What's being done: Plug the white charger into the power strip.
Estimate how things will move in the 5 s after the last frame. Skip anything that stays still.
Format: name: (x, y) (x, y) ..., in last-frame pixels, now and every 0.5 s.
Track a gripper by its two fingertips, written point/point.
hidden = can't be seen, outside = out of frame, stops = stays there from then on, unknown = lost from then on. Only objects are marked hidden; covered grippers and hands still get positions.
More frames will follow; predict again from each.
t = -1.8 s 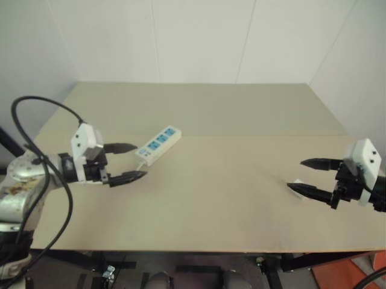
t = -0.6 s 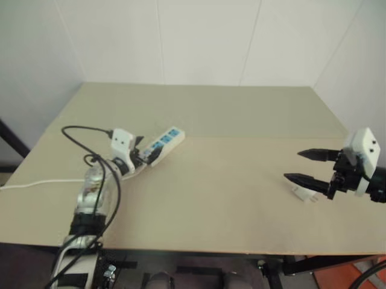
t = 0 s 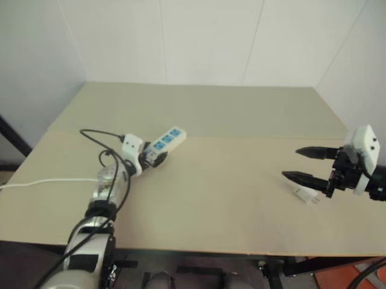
white power strip with blue sockets: (163, 146) (163, 146) (163, 146) (165, 146) (190, 158) (203, 170) (212, 181) (220, 192) stops
left gripper: (151, 142)/(168, 152) (150, 144)/(165, 154) (151, 145)/(166, 155) (152, 147)/(166, 155) (174, 155)/(185, 168) (186, 163)/(194, 180) (194, 170)/(199, 190) (202, 178)/(204, 200) stops
right gripper: (295, 151)/(281, 172) (294, 152)/(280, 174) (293, 151)/(279, 172) (292, 149)/(278, 170) (294, 145)/(279, 166) (296, 155)/(284, 172) (298, 168)/(290, 180) (300, 182)/(295, 188) (298, 184)/(293, 191) (297, 187)/(291, 195) (297, 188)/(291, 194)

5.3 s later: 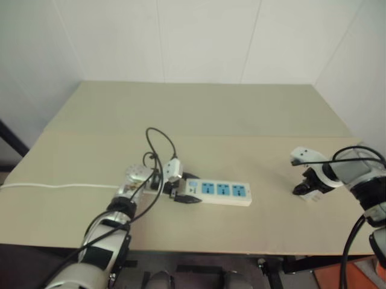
white charger: (308, 192) (258, 181) (207, 171) (200, 176) (201, 177) (200, 178) (200, 179) (201, 180) (204, 182) (208, 184) (209, 185)
right gripper: (296, 188)/(293, 193) (251, 176)/(246, 183) (206, 164)/(199, 174) (198, 168)/(192, 179) (198, 169)/(192, 180) (197, 170)/(192, 181) (197, 171)/(192, 181) (198, 172)/(192, 182) (202, 174)/(196, 184) (205, 176)/(199, 186) (206, 177)/(201, 187)

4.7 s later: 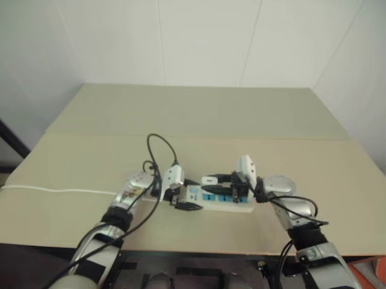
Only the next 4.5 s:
left gripper: (200, 184)/(203, 208) (200, 185)/(203, 208) (197, 185)/(200, 208) (199, 186)/(202, 209) (198, 187)/(201, 210) (196, 187)/(199, 210) (195, 186)/(198, 210) (186, 180)/(187, 205) (164, 169)/(164, 195) (153, 166)/(154, 191)
right gripper: (206, 176)/(201, 187) (206, 177)/(201, 188) (203, 178)/(198, 188) (206, 179)/(200, 190) (205, 179)/(199, 190) (204, 180)/(198, 193) (203, 179)/(198, 198) (220, 176)/(216, 198) (263, 174)/(258, 197) (286, 175)/(280, 199)

